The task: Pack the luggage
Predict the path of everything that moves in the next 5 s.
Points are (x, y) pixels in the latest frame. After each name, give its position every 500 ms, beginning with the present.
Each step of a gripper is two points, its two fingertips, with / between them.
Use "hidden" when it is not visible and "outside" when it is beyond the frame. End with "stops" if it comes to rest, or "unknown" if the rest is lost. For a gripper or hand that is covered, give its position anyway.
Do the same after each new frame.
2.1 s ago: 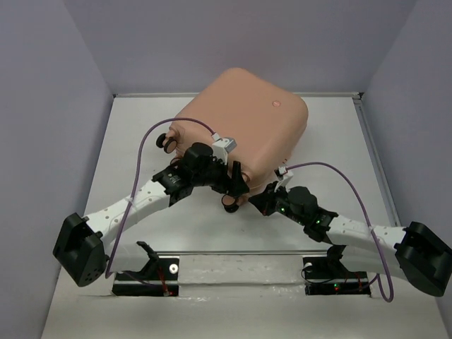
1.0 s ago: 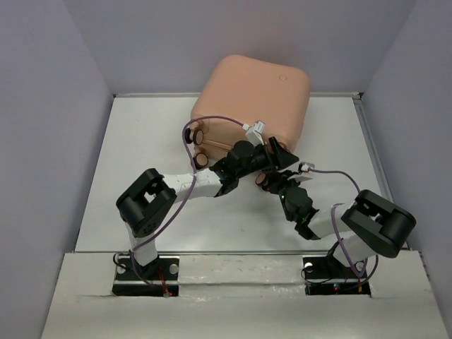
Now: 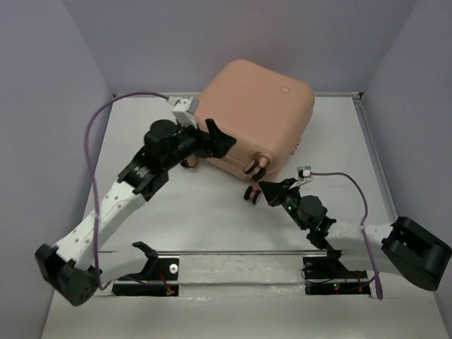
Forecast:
peach hard-shell suitcase: (250, 120) (250, 120) (250, 120) (252, 119) (256, 118) (262, 125) (263, 130) (249, 124) (229, 121) (214, 119) (214, 119)
robot's left gripper: (216, 137)/(236, 140) (163, 152)/(188, 152) (165, 133)/(189, 136) (175, 131)/(190, 134) (191, 137)/(203, 139) (229, 166)/(240, 165) (217, 170)/(227, 168) (208, 166)/(217, 164) (205, 168)/(213, 164) stops
robot's right gripper: (259, 182)/(259, 182) (257, 186)/(257, 186) (258, 186)/(258, 186) (258, 186)/(258, 186) (261, 181)/(261, 181) (250, 166)/(250, 166) (258, 183)/(266, 180) (257, 177)/(269, 175) (260, 166)/(268, 164) (281, 156)/(289, 156) (274, 150)/(280, 148)

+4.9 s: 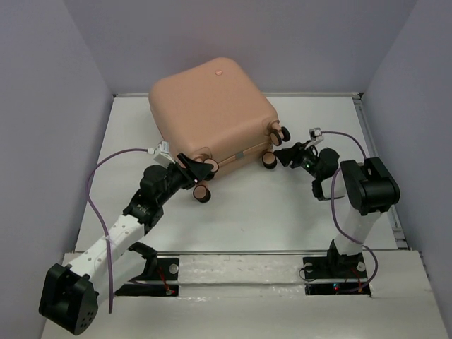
peach hard-shell suitcase: (214, 119) (214, 119) (213, 119) (212, 119) (212, 119) (212, 119) (211, 120) (209, 121) (207, 121) stops
robot's right gripper: (275, 151)/(281, 149) (270, 145)/(275, 143) (266, 149)/(270, 148) (267, 146)/(270, 146) (266, 146)/(268, 146) (264, 152)/(268, 151) (268, 153)/(274, 152) (268, 144)/(273, 142) (263, 146)/(267, 145) (262, 144)/(265, 143) (258, 145)/(258, 145)

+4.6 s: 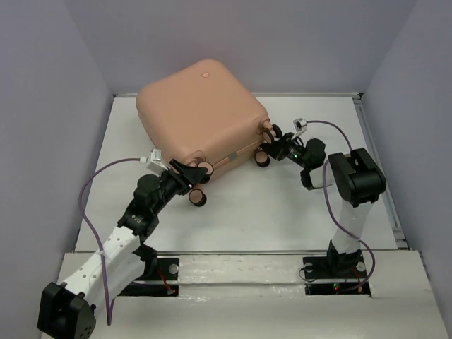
robot's left gripper: (198, 174)/(206, 168) (208, 170)/(215, 165) (216, 169)/(223, 163) (205, 159)/(213, 151) (208, 170)/(214, 164) (208, 172)/(214, 165) (202, 171)/(212, 164) (188, 188)/(193, 186) (190, 188)/(197, 186) (193, 179)/(200, 177) (200, 176)/(202, 176)
robot's right gripper: (261, 143)/(262, 143) (241, 159)/(242, 159) (208, 186)/(208, 186) (187, 177)/(187, 177) (195, 216)/(205, 201) (207, 176)/(224, 161) (198, 173)/(207, 166) (195, 171)/(205, 162) stops

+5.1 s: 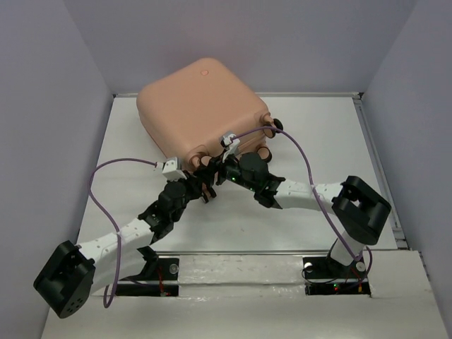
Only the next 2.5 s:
peach hard-shell suitcase: (203, 120) (206, 123) (211, 127) (202, 131) (203, 136) (203, 136)
robot's left gripper: (200, 177)/(200, 177) (193, 181)/(193, 181) (190, 180)/(190, 180) (138, 144)/(158, 136) (149, 149)/(170, 146) (149, 148)/(171, 151)
robot's right gripper: (193, 171)/(203, 163) (204, 173)/(215, 165) (219, 176)/(229, 168) (189, 188)/(198, 178) (200, 187)/(219, 168) (283, 164)/(307, 155)

